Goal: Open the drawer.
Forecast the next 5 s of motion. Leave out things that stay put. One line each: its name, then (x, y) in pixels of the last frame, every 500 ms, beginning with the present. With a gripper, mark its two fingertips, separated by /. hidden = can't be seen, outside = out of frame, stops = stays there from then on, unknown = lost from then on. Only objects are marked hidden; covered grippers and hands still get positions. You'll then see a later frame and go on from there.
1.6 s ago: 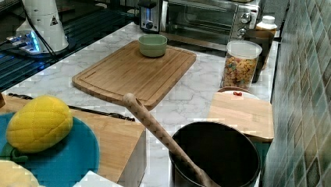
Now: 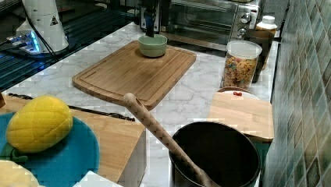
wooden drawer with black handle: (53, 139) (53, 139) (53, 139) (53, 139) (53, 139) (53, 139) (53, 139) (54, 138) (61, 128) (70, 115) (79, 103)
black robot gripper: (150, 37)/(164, 27) (133, 50)/(151, 40) (115, 64)/(136, 55) (95, 82)/(120, 74) (74, 99)/(105, 94) (60, 113)/(94, 109) (69, 114)/(101, 110) (75, 112)/(105, 108) (85, 103)/(114, 99) (97, 91)/(123, 87) (109, 80)/(132, 76)

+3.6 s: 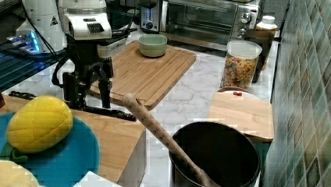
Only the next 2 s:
wooden drawer with black handle: (54, 137) (63, 125) (72, 113) (81, 101) (86, 95)
black robot gripper: (76, 112)/(106, 108) (88, 100)/(115, 96) (100, 89)/(125, 85) (111, 77)/(134, 74) (116, 70)/(138, 67)

